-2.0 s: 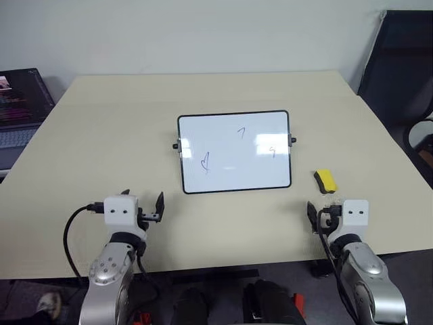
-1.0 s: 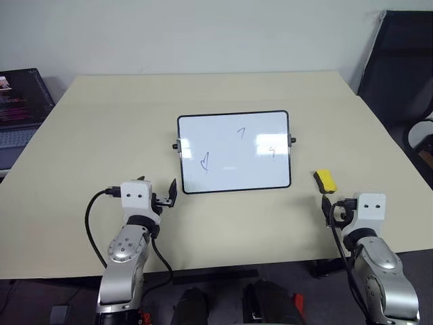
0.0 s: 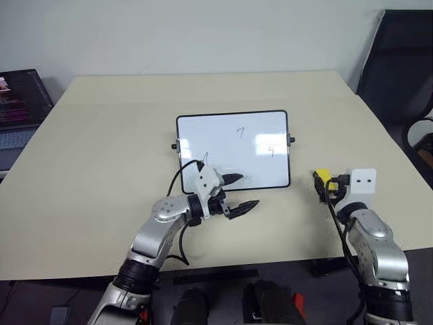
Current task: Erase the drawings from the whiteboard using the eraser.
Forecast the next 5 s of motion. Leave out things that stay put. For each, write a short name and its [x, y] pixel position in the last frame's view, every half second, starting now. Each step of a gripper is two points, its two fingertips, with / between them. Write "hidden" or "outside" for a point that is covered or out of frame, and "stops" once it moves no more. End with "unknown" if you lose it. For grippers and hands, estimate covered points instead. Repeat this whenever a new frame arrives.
yellow and black eraser: [325, 181] [325, 181] [325, 181] [325, 181] [325, 181] [325, 181] [325, 181] [325, 181] [326, 180] [318, 163] [301, 144]
left gripper: [244, 176]/[260, 200] [249, 177]/[264, 203] [250, 178]/[264, 205] [250, 179]/[264, 206] [250, 180]/[264, 207] [250, 181]/[264, 208] [250, 181]/[264, 208] [250, 181]/[263, 208] [251, 180]/[264, 207] [244, 163]/[261, 187] [233, 153]/[252, 175]
right gripper: [314, 172]/[350, 173] [312, 171]/[347, 170] [310, 174]/[344, 170] [307, 177]/[342, 171] [308, 173]/[343, 168] [309, 172]/[344, 168] [311, 175]/[342, 170] [314, 176]/[338, 172] [317, 177]/[335, 174] [310, 161]/[327, 158] [293, 145]/[311, 142]

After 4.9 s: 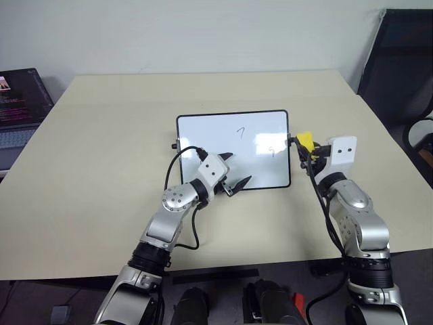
yellow and black eraser: [306, 144] [281, 145] [275, 148] [283, 164] [284, 148] [273, 131] [251, 127] [247, 129] [253, 148] [249, 127] [250, 154]
left gripper: [233, 154]/[252, 175] [233, 152]/[251, 174] [232, 151]/[250, 173] [230, 154]/[249, 176] [231, 154]/[249, 176] [215, 140]/[236, 160] [210, 136]/[232, 156] stops
right gripper: [298, 145]/[317, 142] [273, 147]/[290, 142] [267, 150]/[283, 144] [276, 167]/[291, 160] [277, 150]/[293, 143] [265, 134]/[282, 127] [245, 132]/[259, 123] [241, 134]/[255, 125] [247, 153]/[260, 144] [243, 131]/[256, 122] [244, 158]/[257, 149]

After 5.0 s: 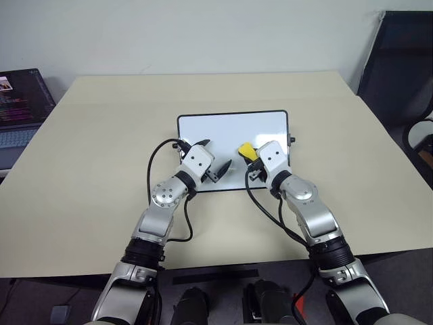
yellow and black eraser: [250, 154] [237, 149] [224, 144] [212, 154] [203, 157] [223, 163] [212, 164] [206, 167] [215, 169] [212, 165] [232, 167]
left gripper: [210, 139]/[231, 159] [199, 154]/[223, 172] [188, 169]/[214, 184] [179, 172]/[207, 186] [177, 168]/[205, 182] [178, 164]/[205, 178] [176, 162]/[204, 177] [171, 170]/[199, 183] [173, 170]/[201, 182] stops
right gripper: [244, 158]/[257, 149] [231, 154]/[244, 144] [218, 149]/[232, 139] [207, 159]/[219, 149] [199, 163]/[210, 152] [219, 168]/[229, 157] [208, 169]/[218, 158] [202, 173]/[206, 159] [211, 174]/[216, 161] [208, 171]/[214, 158] [228, 172]/[236, 161]

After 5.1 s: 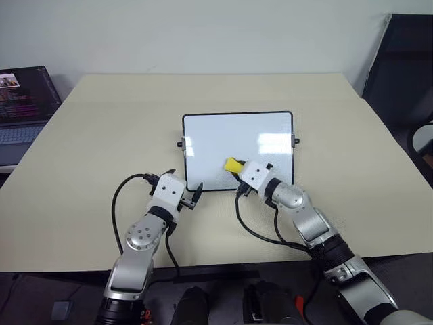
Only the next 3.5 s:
yellow and black eraser: [236, 167] [293, 162] [335, 177] [340, 186] [336, 186] stops
left gripper: [175, 169]/[202, 182] [213, 165]/[235, 186] [245, 179]/[256, 207] [247, 179]/[256, 208] [246, 181]/[256, 210] [243, 183]/[253, 211] [215, 176]/[233, 198] [167, 183]/[193, 195]
right gripper: [231, 173]/[240, 161] [286, 167]/[300, 157] [327, 179]/[343, 173] [332, 185]/[348, 181] [322, 183]/[352, 175] [327, 176]/[363, 170] [338, 176]/[375, 174] [335, 196]/[371, 199]

